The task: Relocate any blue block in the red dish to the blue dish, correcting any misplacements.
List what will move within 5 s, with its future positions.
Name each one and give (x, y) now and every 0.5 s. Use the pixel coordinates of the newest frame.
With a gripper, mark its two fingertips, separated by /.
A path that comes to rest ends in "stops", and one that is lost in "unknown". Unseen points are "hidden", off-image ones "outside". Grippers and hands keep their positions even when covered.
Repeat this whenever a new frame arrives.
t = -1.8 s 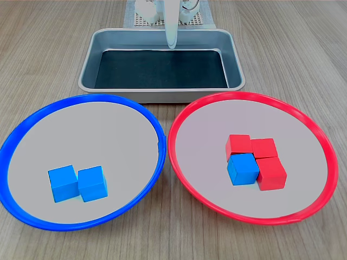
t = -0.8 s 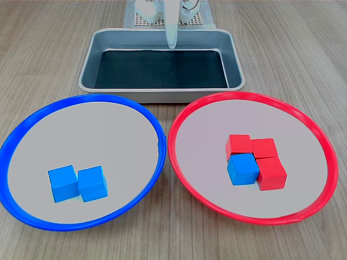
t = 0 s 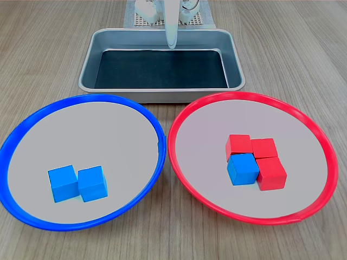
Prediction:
white robot gripper: (171, 45)/(172, 48) (171, 45)/(172, 48) (168, 46)/(169, 49) (168, 11)/(169, 18) (168, 44)/(169, 44) (216, 89)/(214, 86) (244, 127)/(235, 118) (244, 150)/(233, 135) (239, 166)/(229, 147) (244, 171)/(233, 153) (251, 169)/(239, 151)

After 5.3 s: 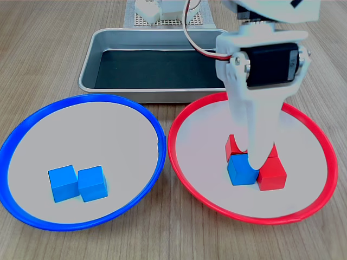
blue block: (243, 169) (243, 171) (243, 173) (242, 173) (242, 173) (242, 173) (242, 171) (247, 171) (270, 148) (143, 97) (101, 84)
red block: (239, 148) hidden hidden hidden hidden (253, 150) (252, 150) hidden (246, 151) stops
red block: (264, 152) (267, 152) (271, 151) (280, 150) (284, 150) (278, 151) (278, 151) (281, 151) (271, 153) stops
white robot gripper: (256, 168)/(242, 151) (251, 174)/(238, 153) (247, 183)/(234, 159) (251, 188)/(238, 160) (255, 189)/(242, 159) (245, 191)/(235, 161) (240, 187)/(234, 161) (246, 187)/(240, 161) (272, 165)/(259, 140) (133, 108)/(142, 95) (89, 94)/(105, 82)

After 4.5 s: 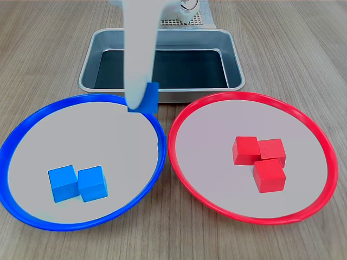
blue block: (143, 97) (101, 84) (88, 111) (90, 129) (97, 140) (93, 158) (92, 162) stops
white robot gripper: (133, 108)/(142, 95) (89, 94)/(105, 82) (75, 123)/(92, 108) (76, 142)/(93, 124) (85, 150)/(100, 132) (93, 128)/(105, 116) (120, 94)/(128, 89) (152, 58)/(155, 59) (168, 39)/(169, 43) (165, 43)/(166, 47) (165, 47)/(166, 50)

